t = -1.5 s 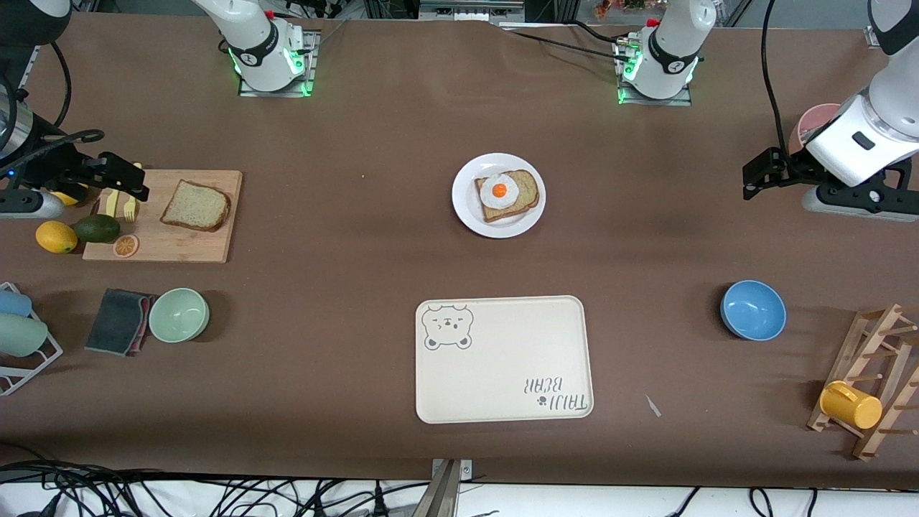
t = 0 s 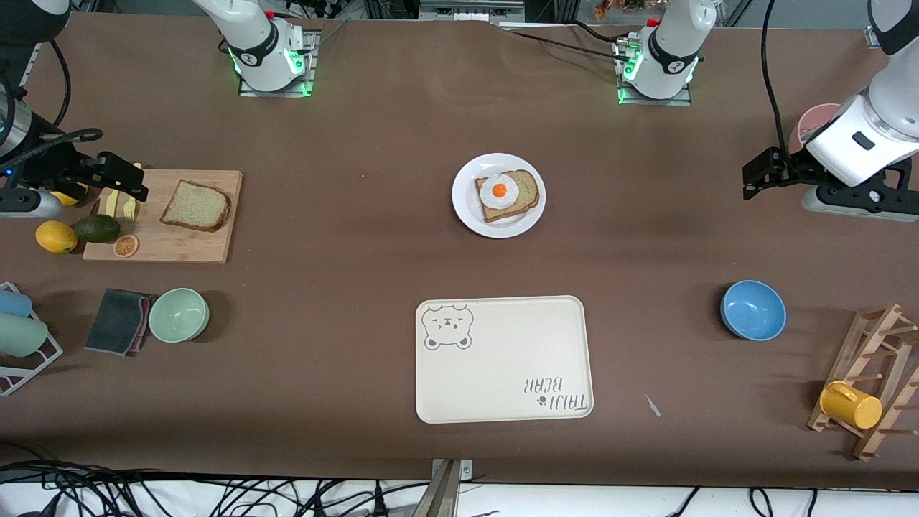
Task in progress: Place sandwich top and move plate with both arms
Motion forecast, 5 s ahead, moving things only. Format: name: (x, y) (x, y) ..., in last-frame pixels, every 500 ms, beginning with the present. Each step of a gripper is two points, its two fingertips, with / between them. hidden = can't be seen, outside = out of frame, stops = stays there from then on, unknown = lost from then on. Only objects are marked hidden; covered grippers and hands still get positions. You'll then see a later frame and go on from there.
plain bread slice: (195, 205) (195, 205) (195, 205) hidden hidden hidden hidden (195, 205) (194, 205) (201, 205) (223, 209)
robot's right gripper: (86, 194)/(143, 195) (111, 202)/(165, 202) (146, 222)/(196, 223) (167, 215)/(216, 219) (197, 214)/(236, 222) (194, 216)/(225, 224) (202, 215)/(225, 221) (209, 213)/(228, 217) (213, 211)/(226, 214) (215, 211)/(215, 211) (204, 200)/(205, 200)

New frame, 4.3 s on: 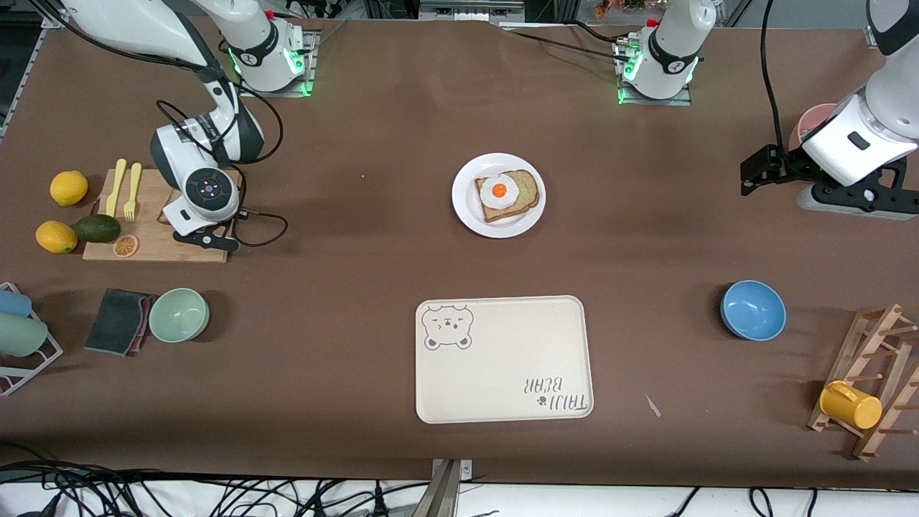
plain bread slice: (192, 204) (214, 208) (236, 212) (293, 211) (374, 202) (433, 214) (447, 201) (461, 189) (471, 184) (478, 185) (487, 188)
robot's right gripper: (217, 212)/(217, 212) (200, 204)/(201, 205) (231, 190)/(232, 190) (310, 183)/(311, 183) (389, 176)/(389, 176) (455, 193)/(456, 193) (483, 183)/(484, 183) (475, 170)/(476, 170) (493, 153)/(493, 153) (494, 159)/(495, 159) (498, 164)/(499, 164)

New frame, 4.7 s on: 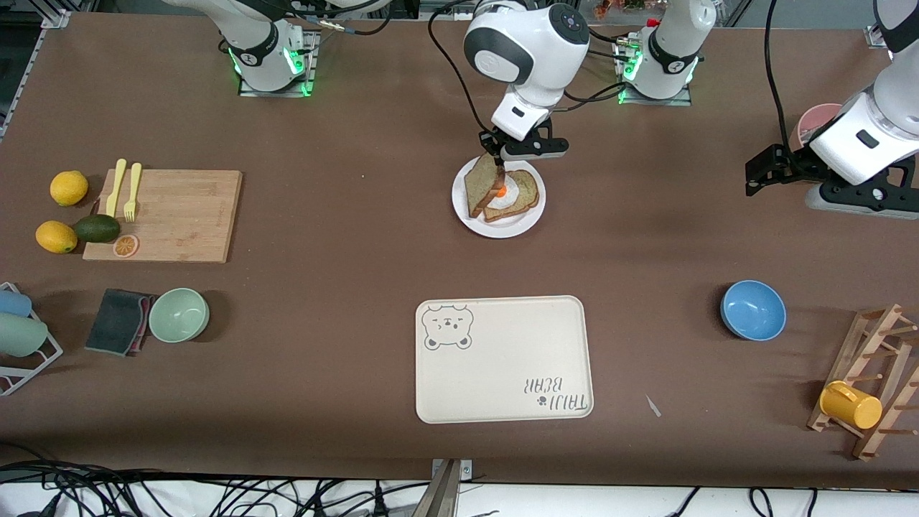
plain bread slice: (481, 185) (490, 189) (500, 193) (504, 195) (504, 195) (504, 195) (504, 195) (504, 195) (504, 195) (501, 195) (494, 206)
robot's left gripper: (749, 190)/(807, 197) (750, 191)/(809, 197) (750, 191)/(809, 197) (750, 191)/(809, 198) (712, 194)/(763, 204) (626, 214)/(661, 227) (550, 222)/(578, 236) (520, 218)/(537, 232) (521, 219)/(531, 230) (519, 220)/(521, 221) (520, 223)/(521, 224)
robot's right gripper: (497, 161)/(498, 161) (499, 166)/(499, 165) (491, 166)/(509, 165) (464, 175)/(505, 175) (387, 173)/(437, 178) (292, 216)/(345, 226) (234, 225)/(286, 236) (165, 204)/(214, 213) (114, 186)/(165, 193) (105, 184)/(157, 188) (107, 182)/(160, 185)

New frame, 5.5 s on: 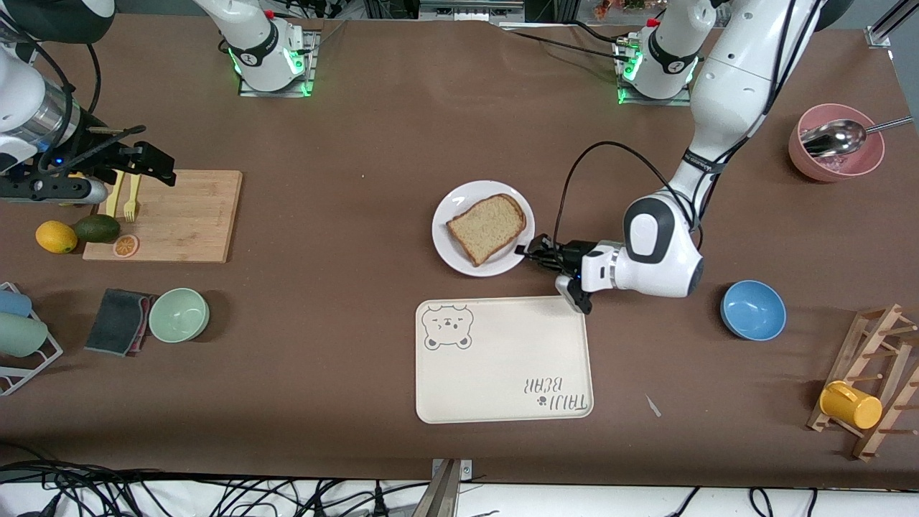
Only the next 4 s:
plain bread slice: (485, 228) (502, 288) (505, 337) (501, 353) stops
white round plate: (482, 228) (495, 287) (498, 337) (495, 350) stops
bread slice with fried egg: (488, 227) (500, 284) (501, 333) (498, 346) stops
robot's left gripper: (516, 249)/(517, 250) (536, 299)/(536, 300) (541, 346)/(542, 346) (536, 356)/(536, 356) (536, 357)/(545, 362) (565, 344)/(585, 357) (621, 288)/(657, 305) (672, 239)/(722, 256) (695, 192)/(750, 208)

